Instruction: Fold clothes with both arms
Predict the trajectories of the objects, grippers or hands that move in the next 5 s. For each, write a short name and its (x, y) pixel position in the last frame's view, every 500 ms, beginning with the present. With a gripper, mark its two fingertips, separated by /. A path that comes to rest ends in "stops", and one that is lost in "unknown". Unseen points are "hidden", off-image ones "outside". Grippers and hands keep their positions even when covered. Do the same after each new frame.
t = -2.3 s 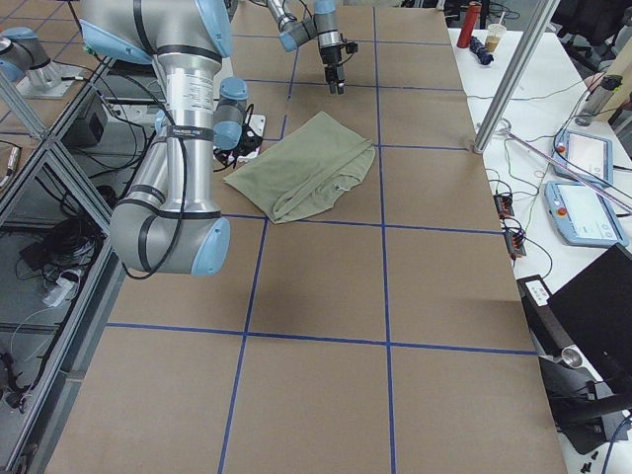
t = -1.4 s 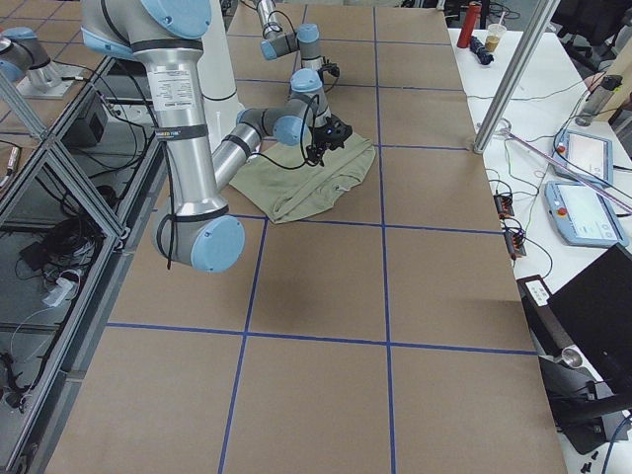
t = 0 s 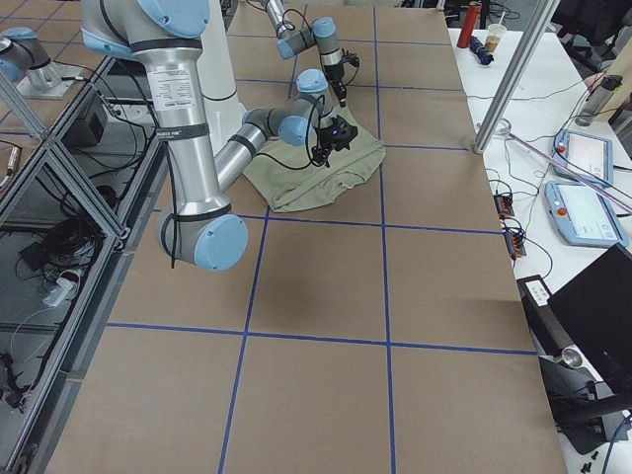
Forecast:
olive green shirt: (316, 164) (338, 156) (359, 148) (369, 144) stops
robot's left gripper: (347, 106)/(347, 106) (406, 102)/(407, 103) (429, 105)/(431, 106) (414, 97)/(420, 99) (395, 85)/(400, 86) (394, 83)/(399, 84) (394, 82)/(399, 83) (395, 81)/(400, 81) (391, 77)/(396, 77) stops
robot's right gripper: (347, 150)/(329, 166) (353, 144)/(336, 162) (355, 142)/(339, 160) (341, 138)/(328, 156) (322, 140)/(318, 156) (320, 146)/(320, 161) (319, 170)/(322, 185) (317, 175)/(320, 191) (332, 149)/(330, 165) (330, 147)/(316, 162) (320, 152)/(306, 165)

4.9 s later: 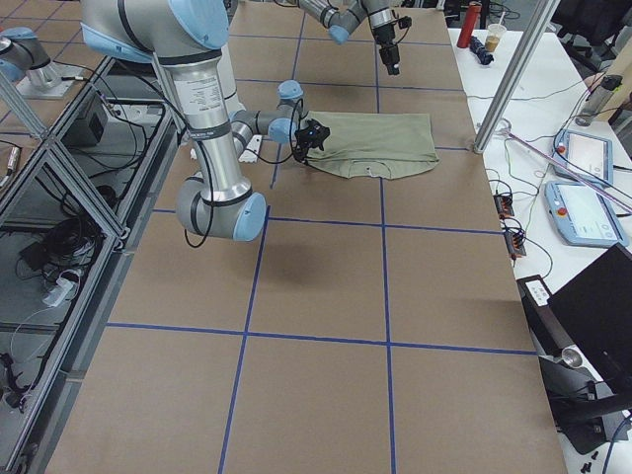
robot's left gripper: (392, 76)/(396, 76) (392, 76)/(396, 76) (391, 75)/(396, 75) (391, 75)/(396, 75) (391, 75)/(396, 75) (390, 75)/(396, 75) (367, 84)/(373, 83) (321, 99)/(327, 101) (300, 110)/(305, 113) stops
robot's right gripper: (321, 151)/(306, 165) (318, 156)/(305, 168) (316, 158)/(306, 168) (315, 157)/(307, 165) (310, 162)/(309, 163) (309, 159)/(309, 160) stops

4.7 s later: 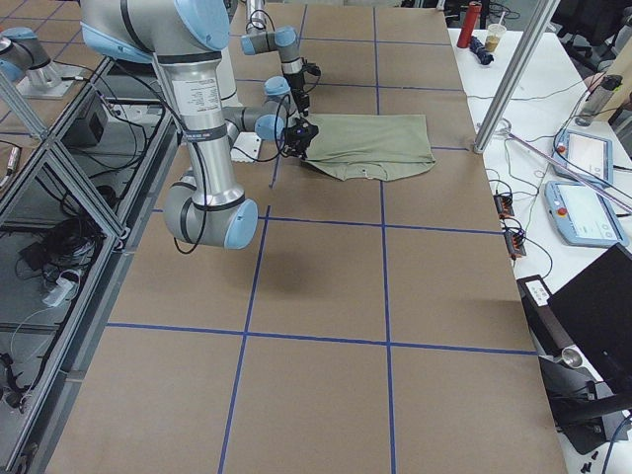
robot's left gripper: (301, 114)/(306, 117) (302, 116)/(304, 117) (304, 107)/(304, 107) (298, 76)/(298, 76) (347, 82)/(348, 82) (379, 89)/(379, 89) (386, 98)/(386, 98) (402, 93)/(406, 95) (404, 76)/(406, 79) (403, 61)/(401, 65) (406, 51)/(404, 55)
robot's right gripper: (305, 159)/(304, 160) (305, 159)/(304, 160) (303, 156)/(302, 156) (297, 137)/(296, 138) (347, 134)/(346, 135) (381, 142)/(381, 143) (396, 150)/(395, 151) (416, 157)/(410, 171) (433, 181)/(428, 203) (413, 168)/(410, 182) (380, 145)/(380, 146)

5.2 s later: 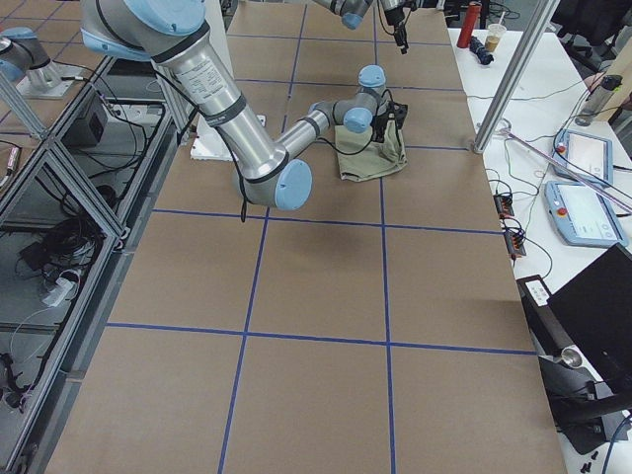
robot's left gripper: (406, 50)/(404, 55) (405, 51)/(404, 55) (405, 51)/(404, 55) (404, 51)/(403, 56) (399, 43)/(397, 47) (396, 21)/(393, 26) (385, 1)/(381, 10) (366, 1)/(361, 10) stops
robot's right gripper: (381, 143)/(381, 143) (387, 148)/(387, 148) (408, 159)/(408, 159) (437, 174)/(437, 174) (430, 215)/(430, 215) (417, 271)/(417, 271) (393, 300)/(393, 300) (388, 289)/(390, 312) (382, 279)/(384, 310) (372, 284)/(373, 316) (359, 288)/(358, 320)

